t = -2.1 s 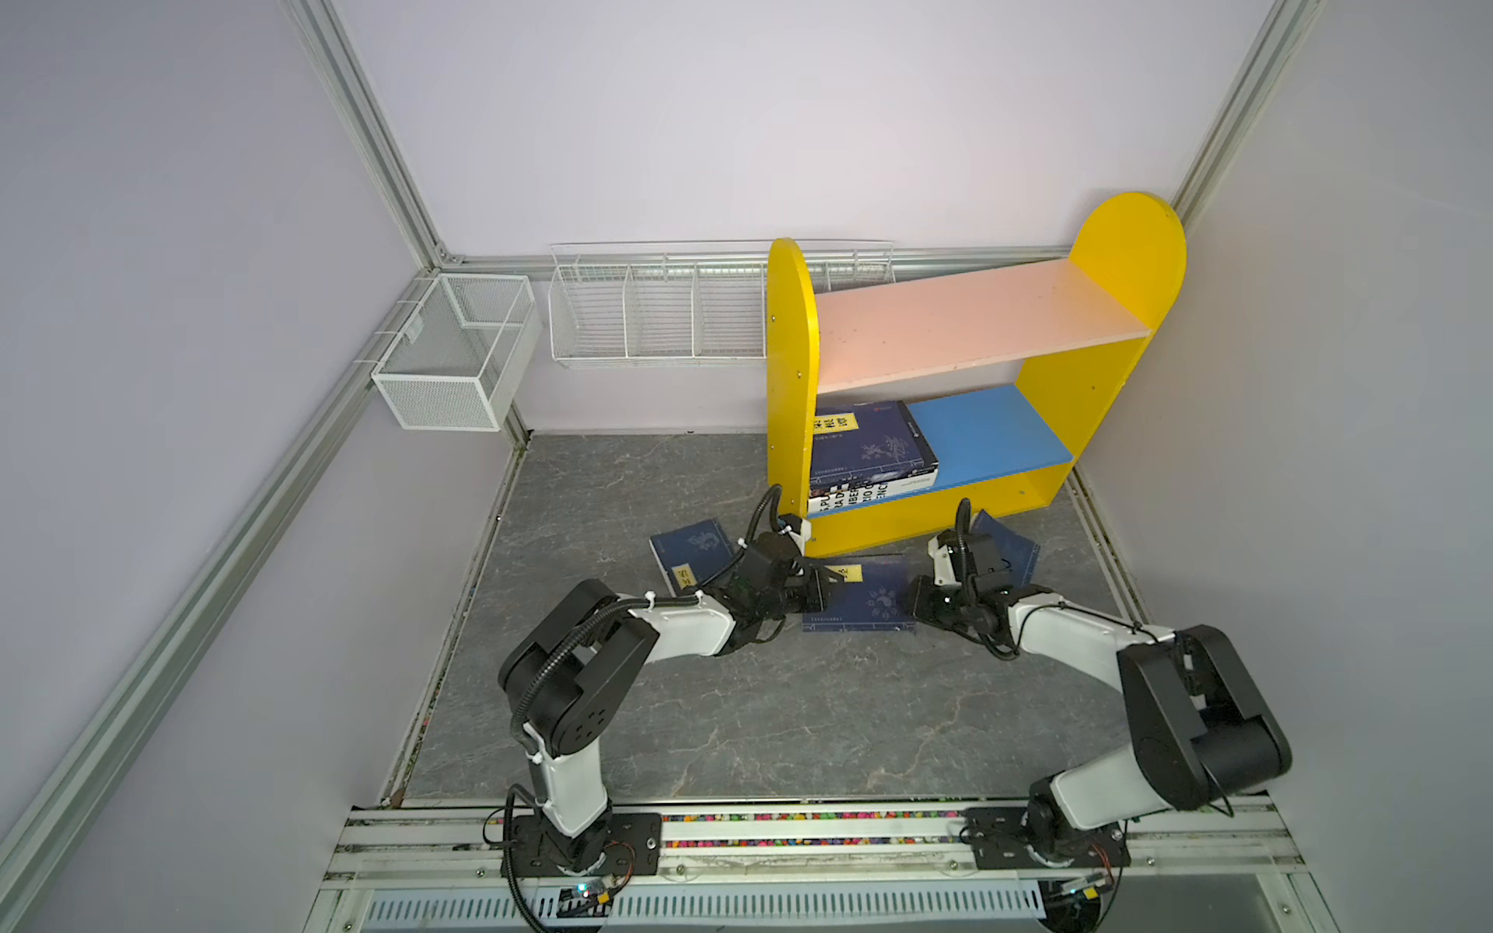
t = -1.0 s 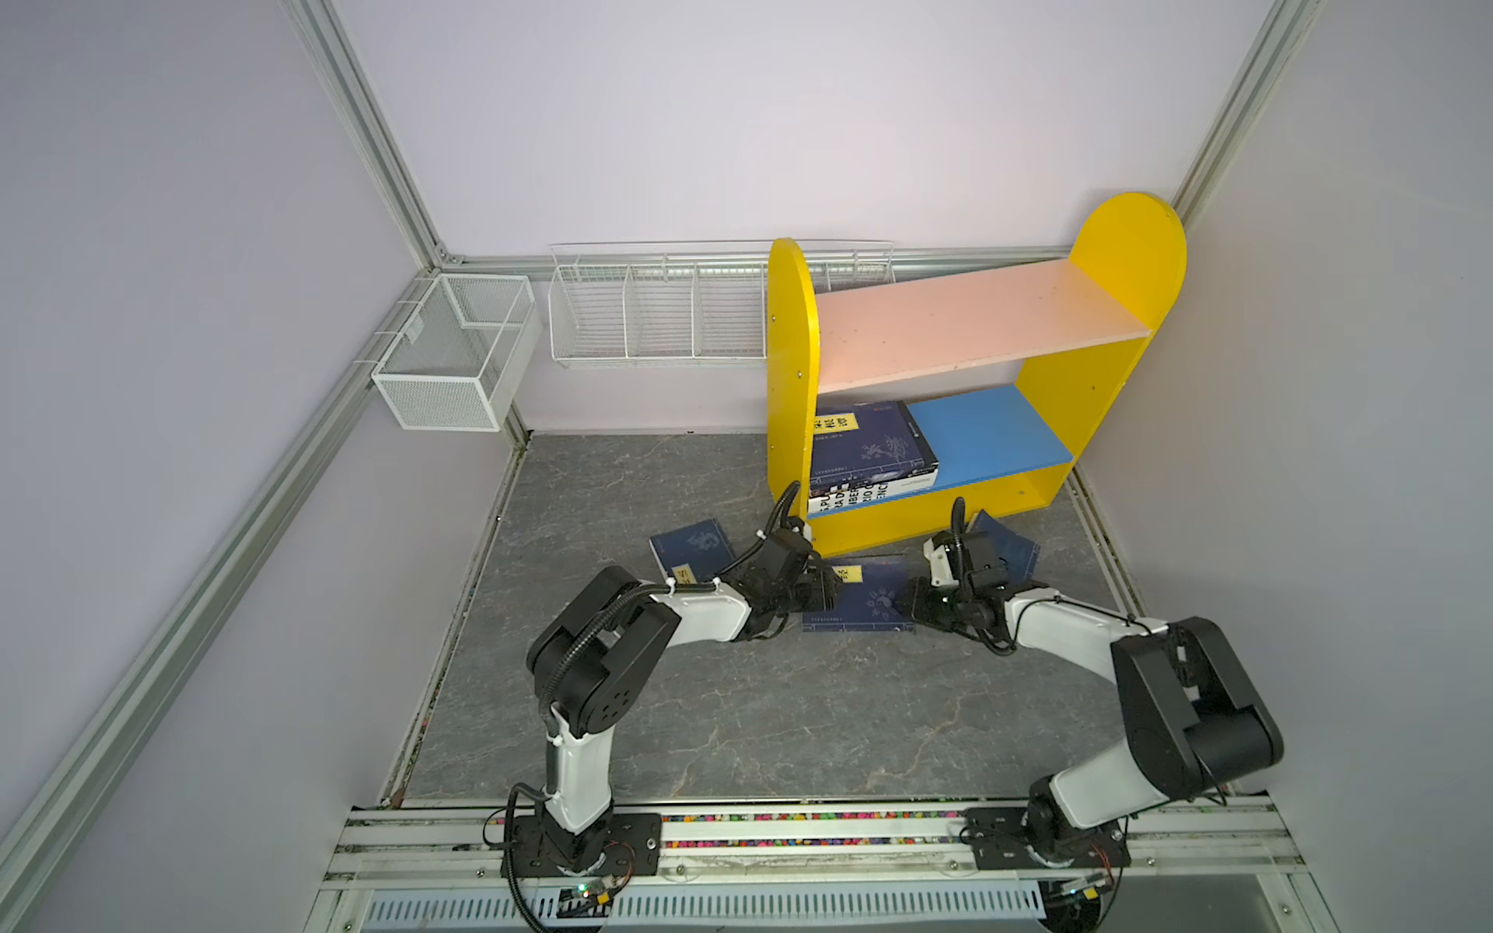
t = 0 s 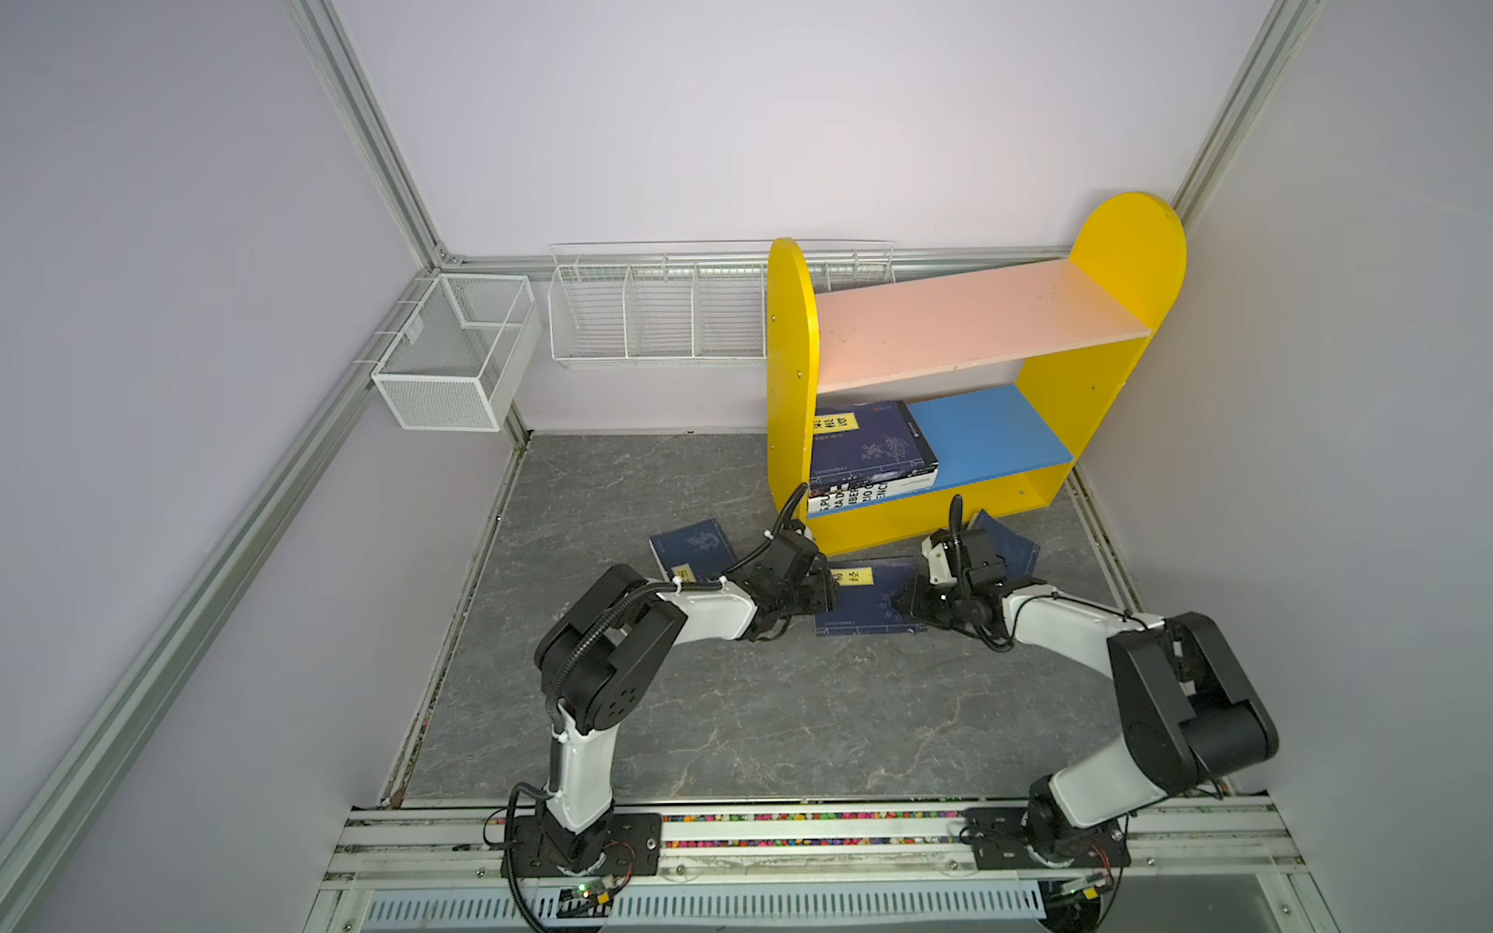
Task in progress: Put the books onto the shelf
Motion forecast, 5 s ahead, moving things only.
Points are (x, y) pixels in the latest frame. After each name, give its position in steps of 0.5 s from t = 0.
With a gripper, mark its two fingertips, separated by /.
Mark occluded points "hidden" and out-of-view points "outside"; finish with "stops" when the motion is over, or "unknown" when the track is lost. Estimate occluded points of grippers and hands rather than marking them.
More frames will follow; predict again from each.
dark navy book with floral print: (870, 595) (882, 595) (885, 595) (886, 597) (887, 597) (887, 595) (889, 583) (893, 580) (897, 577) (893, 580) (887, 585)
robot's left gripper: (812, 590)/(839, 588) (831, 578)/(842, 578) (832, 580)/(848, 579) (829, 582)/(850, 582) (825, 583)/(851, 583) (832, 587)/(859, 586) (847, 572)/(865, 572) (845, 572)/(867, 571) (872, 560)/(899, 556) (865, 568)/(885, 563) (855, 577)/(860, 577)
robot's right gripper: (892, 601)/(910, 607) (889, 602)/(907, 607) (886, 602)/(902, 607) (887, 599)/(905, 604) (923, 580)/(951, 588) (914, 596)/(936, 603) (911, 592)/(932, 598) (911, 592)/(931, 598) (911, 591)/(931, 597) (911, 591)/(930, 597) (913, 573)/(943, 587)

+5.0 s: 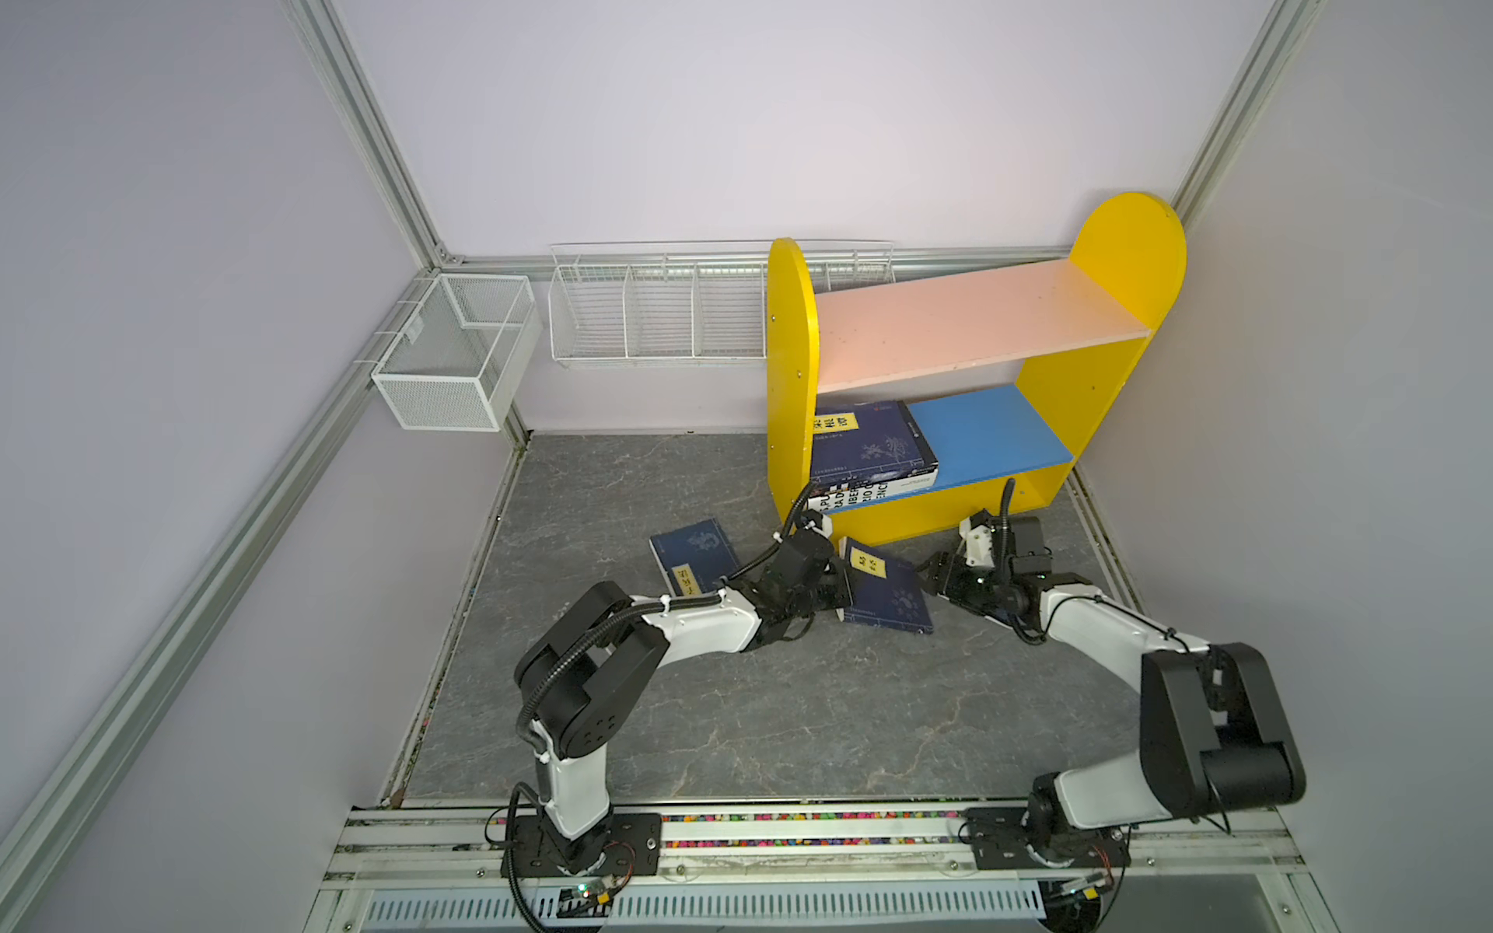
dark navy book with floral print: (887, 585) (873, 548) (835, 541) (833, 527) (870, 501) (878, 501) (885, 485) (893, 462) (891, 448) (888, 424) (873, 430)
robot's left gripper: (855, 577)/(860, 577) (838, 538)/(842, 538) (796, 531)/(800, 531) (792, 519)/(796, 519) (754, 517)/(788, 513) (793, 538)/(824, 531) (854, 510)/(858, 509) (860, 489)/(864, 488) (844, 478)/(868, 472) (762, 469)/(805, 462) (735, 509)/(785, 502)
robot's right gripper: (913, 573)/(943, 587) (905, 551)/(924, 570) (885, 551)/(886, 556) (870, 546)/(869, 549) (907, 518)/(907, 520) (919, 516)/(918, 517) (931, 505)/(929, 509) (942, 480)/(939, 484) (945, 461)/(943, 463) (935, 435)/(936, 437) (908, 436)/(909, 438)

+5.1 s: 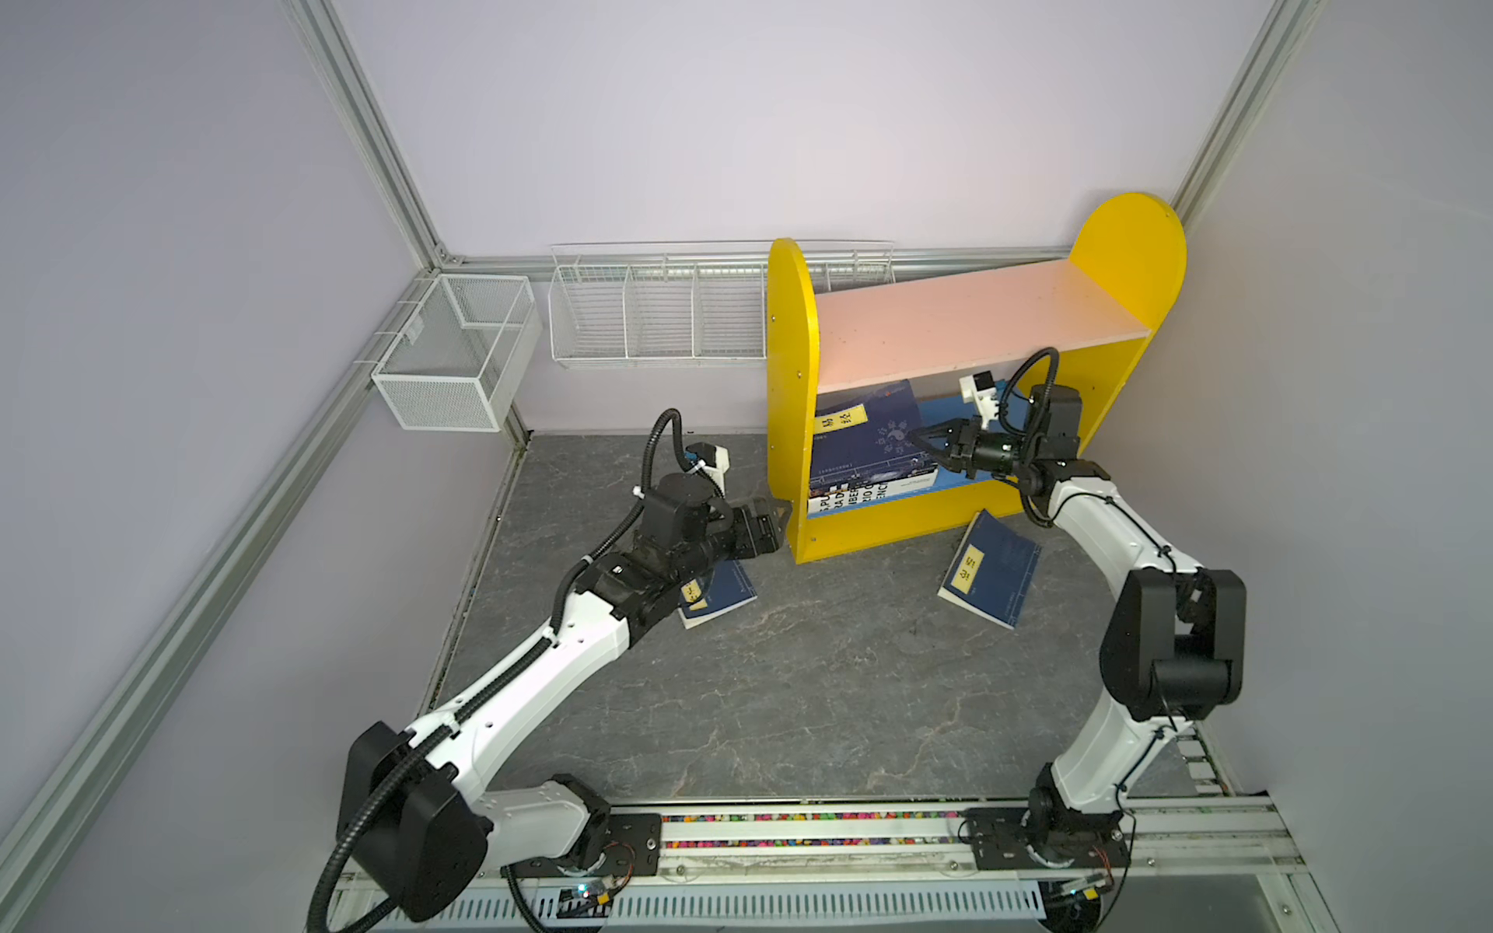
robot's left gripper: (738, 513)/(788, 506) (756, 508)/(805, 501) (777, 484)/(826, 473) (780, 484)/(830, 470) (778, 483)/(827, 469) (773, 486)/(824, 471) (776, 483)/(827, 469) (776, 485)/(827, 471) (777, 483)/(826, 467) (772, 484)/(818, 468) (728, 513)/(779, 507)
robot's right gripper: (908, 435)/(909, 438) (906, 436)/(907, 437) (904, 440)/(906, 442) (902, 444)/(908, 450) (907, 449)/(910, 451) (905, 445)/(908, 447) (901, 440)/(909, 443) (909, 439)/(923, 442) (908, 439)/(915, 441) (901, 437)/(918, 442) (939, 438)/(970, 447)

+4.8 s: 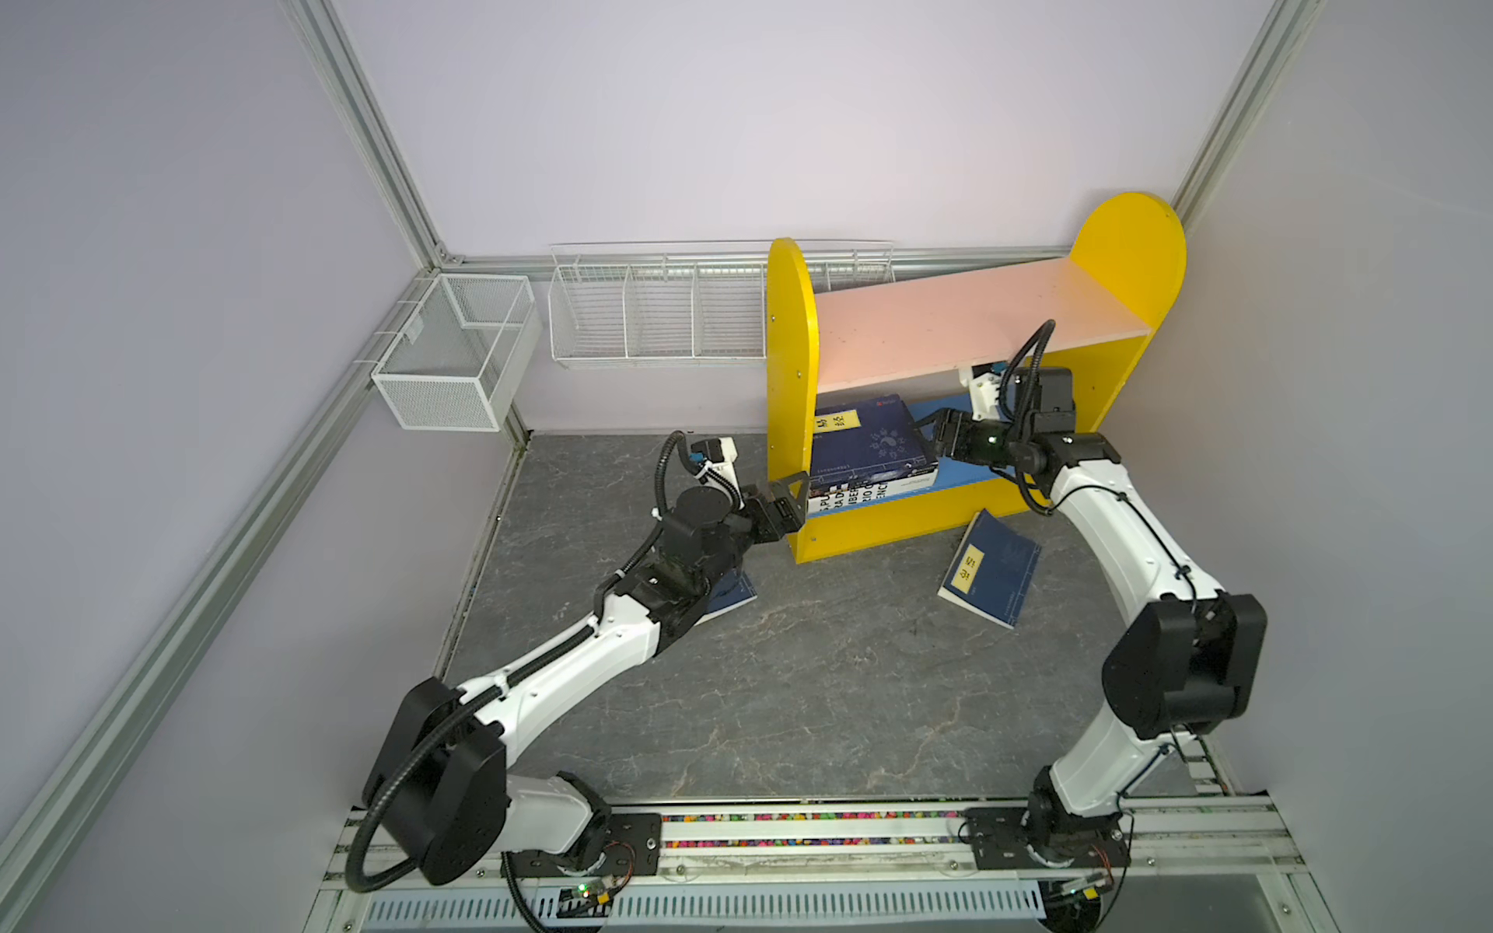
blue book with yellow label: (989, 569) (989, 569) (989, 569) (989, 569) (977, 581) (939, 615) (914, 640) (896, 629) (881, 620) (876, 614) (884, 600)
robot's left gripper: (756, 486)/(805, 477) (714, 559)/(766, 553) (758, 581)/(807, 576) (761, 573)/(809, 567) (767, 576)/(814, 568) (794, 606)/(839, 597) (848, 650)/(889, 636) (833, 585)/(871, 566) (802, 604)/(843, 590) (816, 617)/(851, 605) (836, 591)/(849, 588)
robot's right gripper: (911, 428)/(936, 434) (979, 469)/(1021, 482) (1023, 517)/(1054, 547) (1022, 511)/(1045, 538) (993, 515)/(1013, 536) (955, 561)/(977, 582) (924, 583)/(946, 603) (917, 605)/(941, 626) (916, 601)/(941, 620) (908, 613)/(925, 621) (905, 606)/(921, 613)

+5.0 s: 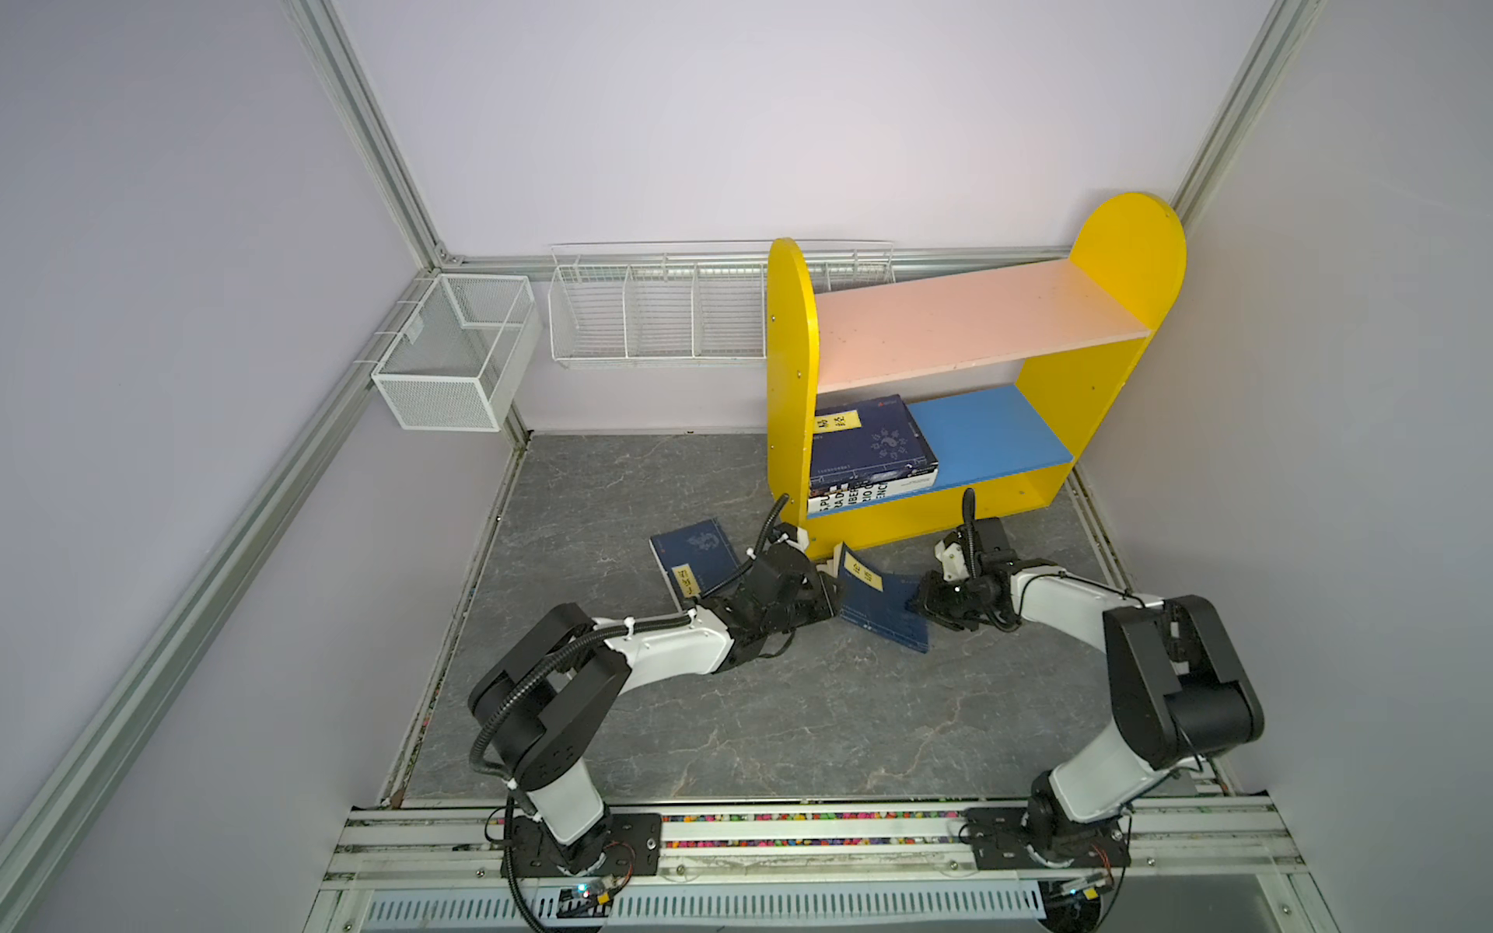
blue book with yellow label: (884, 599) (887, 598) (890, 596) (894, 590) (898, 582) (889, 591) (907, 568) (910, 553) (909, 541) (906, 524) (902, 515)
robot's left gripper: (836, 592)/(848, 589) (834, 604)/(837, 603) (842, 593)/(845, 592) (848, 586)/(851, 585) (855, 581)/(857, 579) (839, 598)/(846, 595) (840, 605)/(874, 583) (859, 613)/(885, 587) (876, 566)/(882, 558) (876, 535)/(878, 533) (864, 518)/(867, 517)
robot's right gripper: (905, 606)/(921, 613) (899, 597)/(932, 614) (916, 611)/(937, 653) (919, 611)/(930, 654) (910, 604)/(917, 634) (920, 592)/(921, 598) (949, 562)/(951, 566) (951, 548)/(952, 551) (953, 537)/(954, 541) (964, 512)/(968, 531) (964, 519)/(964, 526)

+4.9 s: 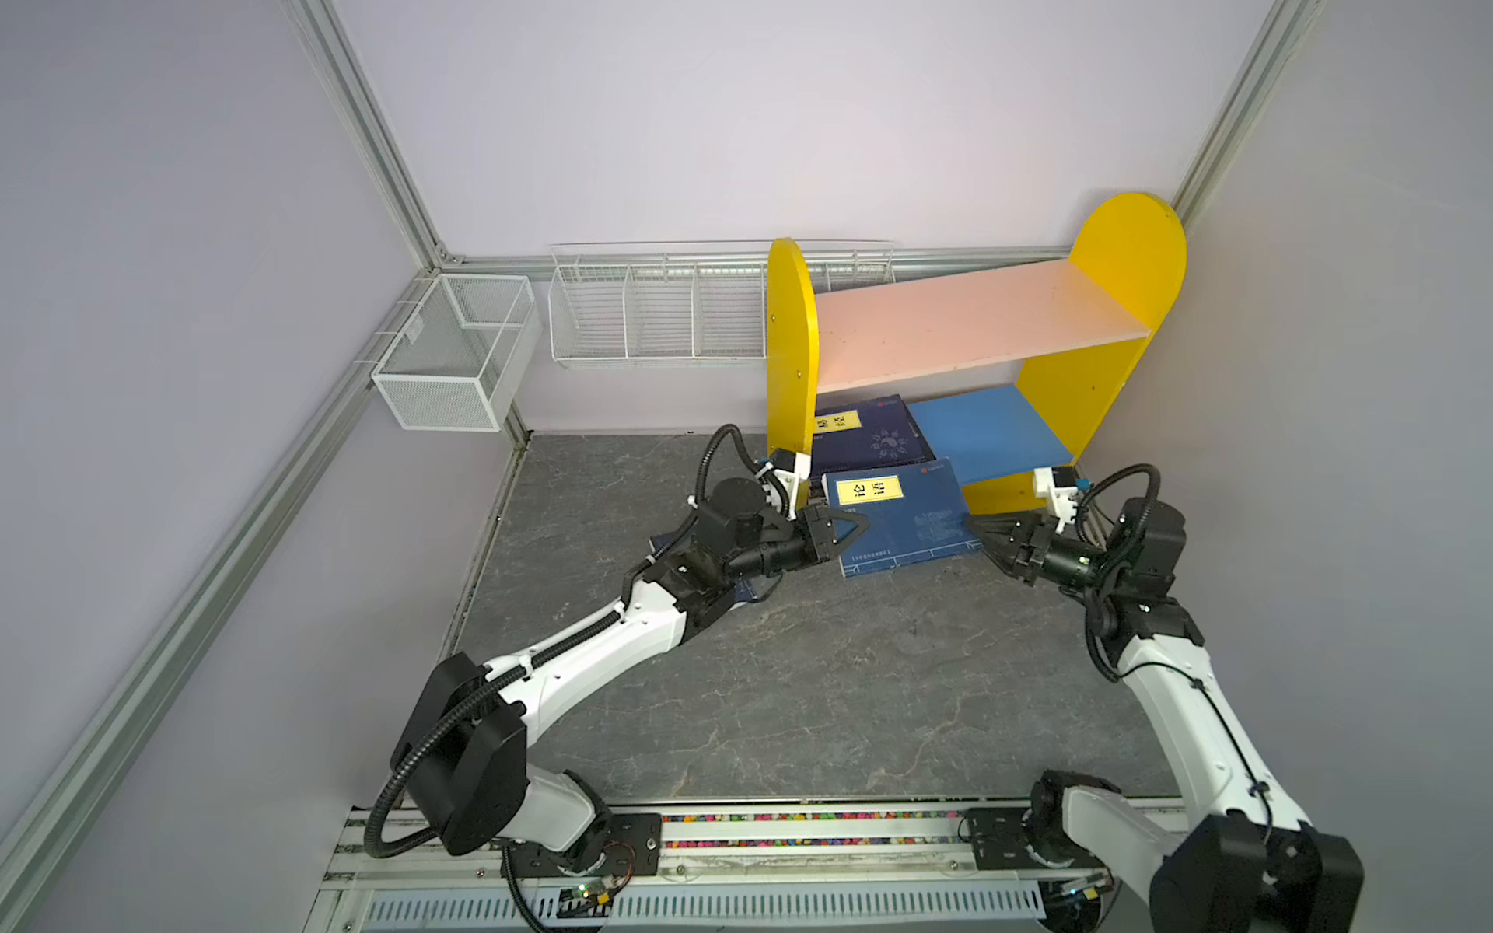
blue book with yellow label: (900, 518) (910, 504) (907, 458) (897, 422) (873, 424) stops
robot's left gripper: (862, 525)/(866, 523) (871, 507)/(875, 505) (800, 468)/(823, 458) (736, 485)/(776, 470) (732, 497)/(775, 481) (748, 497)/(790, 479) (779, 480)/(827, 465) (772, 483)/(823, 467) (773, 485)/(822, 468) (782, 477)/(833, 463) (737, 493)/(794, 487)
robot's right gripper: (964, 519)/(965, 528) (961, 519)/(960, 522) (969, 458)/(969, 461) (947, 430)/(947, 433) (913, 430)/(914, 432) (907, 434)/(908, 437) (904, 437)/(904, 440) (903, 437)/(905, 442) (912, 433)/(918, 439) (913, 434)/(921, 442) (934, 421)/(953, 434)

